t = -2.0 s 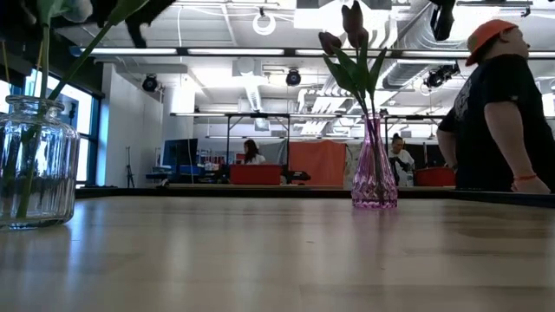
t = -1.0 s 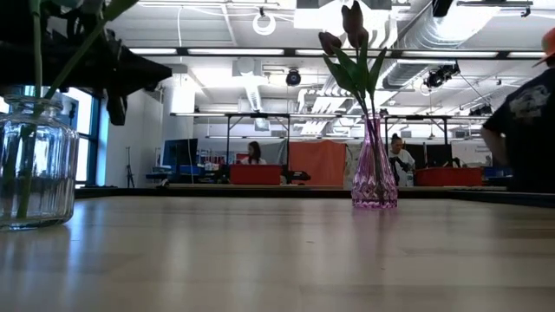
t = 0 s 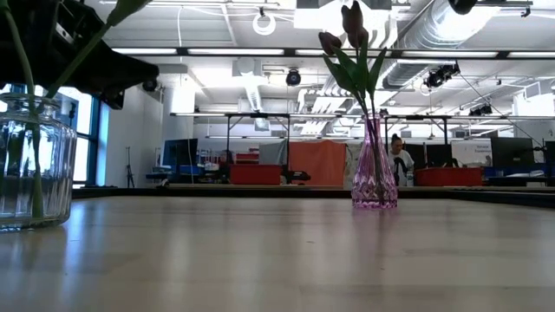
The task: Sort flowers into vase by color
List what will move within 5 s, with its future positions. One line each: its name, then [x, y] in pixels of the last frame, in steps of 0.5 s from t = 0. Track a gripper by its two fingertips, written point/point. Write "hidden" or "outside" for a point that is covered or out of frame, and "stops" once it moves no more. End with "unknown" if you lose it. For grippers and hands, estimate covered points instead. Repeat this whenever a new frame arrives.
robot's left gripper: [159, 71]/[159, 71] [159, 68]/[159, 68] [159, 67]/[159, 67] [158, 70]/[158, 70] [145, 44]/[145, 44] [131, 21]/[131, 21] [132, 23]/[132, 23] stops
robot's right gripper: outside outside outside outside [471, 58]/[471, 58] [472, 55]/[472, 55] [472, 55]/[472, 55] [471, 56]/[471, 56] [470, 57]/[469, 57] [464, 62]/[464, 62] [455, 65]/[455, 65]

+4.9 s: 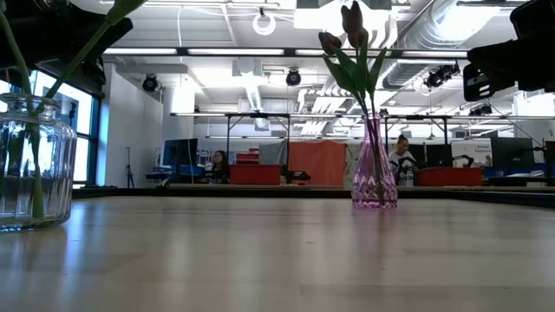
robot's left gripper: [133, 24]/[133, 24] [139, 34]/[139, 34] [139, 36]/[139, 36] [139, 36]/[139, 36] [122, 62]/[122, 62] stops
robot's right gripper: [463, 61]/[463, 61] [430, 80]/[430, 80] stops

